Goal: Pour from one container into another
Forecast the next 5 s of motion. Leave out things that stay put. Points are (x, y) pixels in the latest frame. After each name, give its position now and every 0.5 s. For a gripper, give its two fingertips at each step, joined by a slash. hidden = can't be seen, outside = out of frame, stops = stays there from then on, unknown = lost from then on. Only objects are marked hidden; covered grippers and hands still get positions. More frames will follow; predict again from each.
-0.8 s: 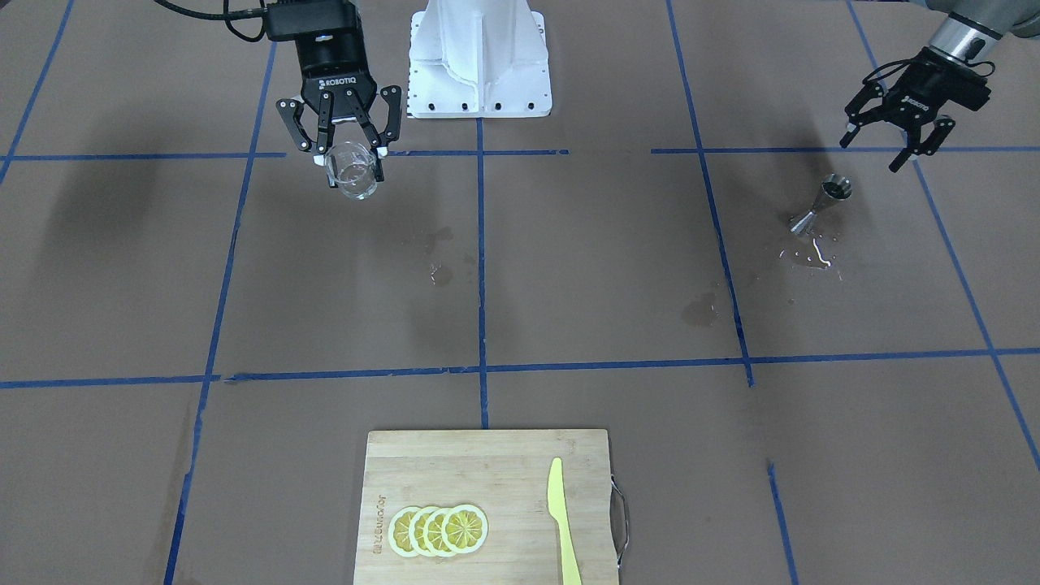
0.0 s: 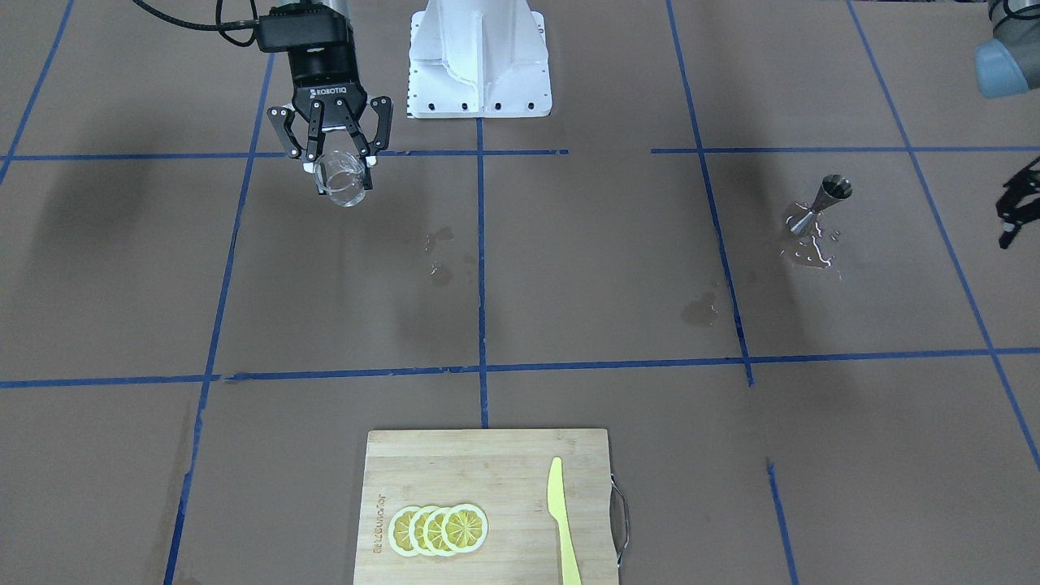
small clear glass cup: (343, 180) (282, 204) (254, 221) (231, 238) (210, 253) stops
robot's left gripper: outside/(1029, 263) outside outside outside/(1032, 216) outside/(1015, 221) outside/(1013, 221) stops
robot's right gripper: (361, 198)/(322, 202) (305, 221)/(268, 224) (256, 246)/(221, 248) (238, 266)/(206, 269) (233, 268)/(202, 271) (233, 268)/(202, 271) (237, 262)/(190, 267) (240, 246)/(183, 254) (225, 197)/(170, 210) (200, 191)/(145, 206) (133, 215)/(71, 232)

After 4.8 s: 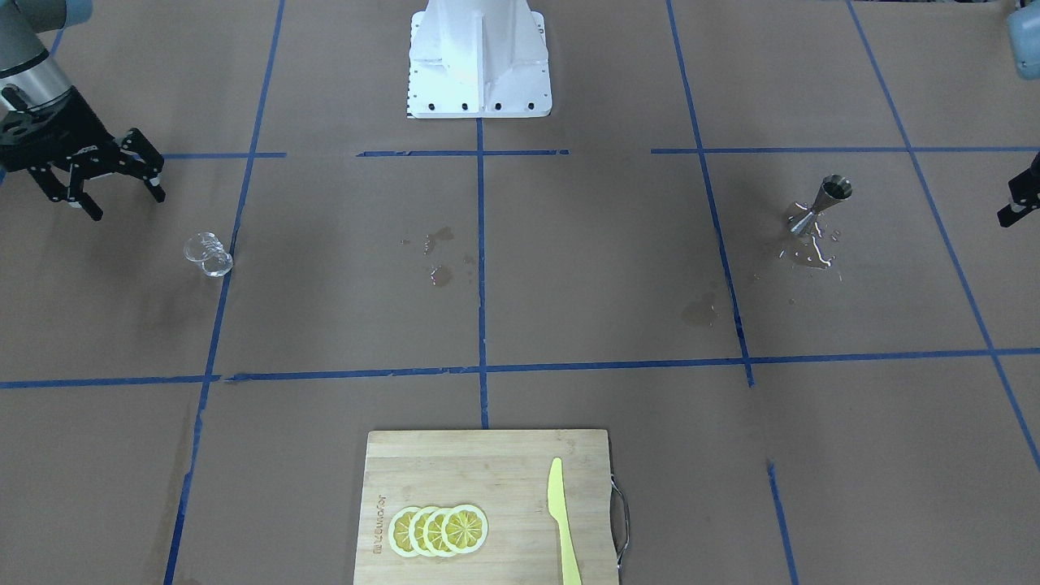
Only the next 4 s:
robot's left gripper: outside/(1006, 222) outside/(1005, 223) outside/(1010, 223) outside outside stops
robot's right gripper: (164, 202)/(106, 219) (86, 240)/(15, 258) outside outside outside stops

